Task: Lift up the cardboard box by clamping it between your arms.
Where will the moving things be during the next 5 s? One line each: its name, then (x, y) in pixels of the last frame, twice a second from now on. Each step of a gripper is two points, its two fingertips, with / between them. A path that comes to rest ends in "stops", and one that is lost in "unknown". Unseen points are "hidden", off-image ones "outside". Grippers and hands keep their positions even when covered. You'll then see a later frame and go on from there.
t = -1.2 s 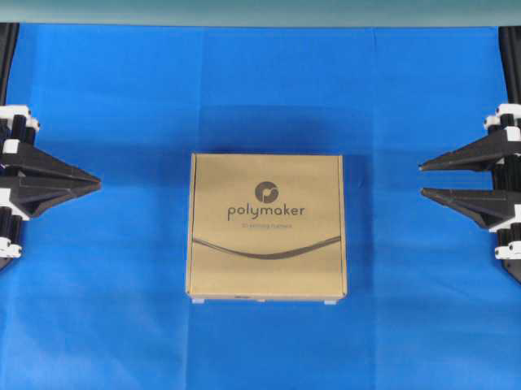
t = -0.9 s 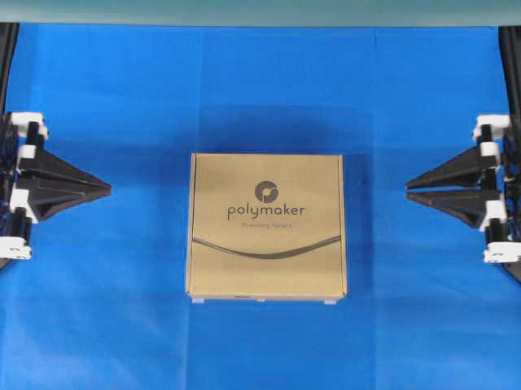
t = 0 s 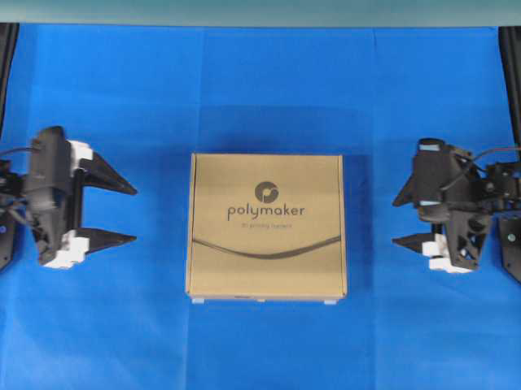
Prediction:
brown Polymaker cardboard box: (266, 227) (266, 227) (266, 227) (266, 227) (265, 226) (266, 220) (269, 209) (272, 197) (273, 183) (276, 182) (276, 191)
left gripper: (137, 193)/(136, 239) (162, 204)/(164, 247) (185, 209)/(186, 249) (194, 210)/(191, 250) (194, 209)/(191, 249) (191, 201)/(189, 243) (188, 188)/(185, 233) (183, 173)/(179, 221) (177, 156)/(173, 209) (181, 155)/(176, 208) (188, 166)/(183, 216)
right gripper: (392, 204)/(392, 241) (374, 209)/(372, 247) (346, 210)/(345, 249) (339, 211)/(341, 249) (339, 210)/(341, 249) (344, 203)/(345, 244) (353, 192)/(355, 236) (363, 179)/(365, 226) (373, 163)/(375, 215) (375, 163)/(377, 215) (368, 173)/(370, 222)

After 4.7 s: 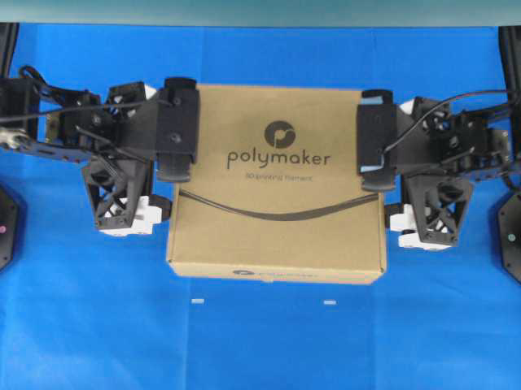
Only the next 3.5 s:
brown Polymaker cardboard box: (278, 184) (275, 194) (273, 205) (271, 216) (269, 220) stops
left gripper: (185, 158)/(180, 210) (189, 171)/(185, 220) (193, 184)/(190, 230) (198, 197)/(195, 241) (198, 202)/(195, 242) (188, 201)/(185, 240) (148, 199)/(145, 238) (134, 185)/(132, 229)
right gripper: (374, 166)/(376, 217) (364, 177)/(366, 225) (355, 189)/(357, 233) (345, 201)/(347, 241) (341, 211)/(342, 250) (349, 211)/(350, 250) (393, 211)/(393, 247) (421, 203)/(421, 239)

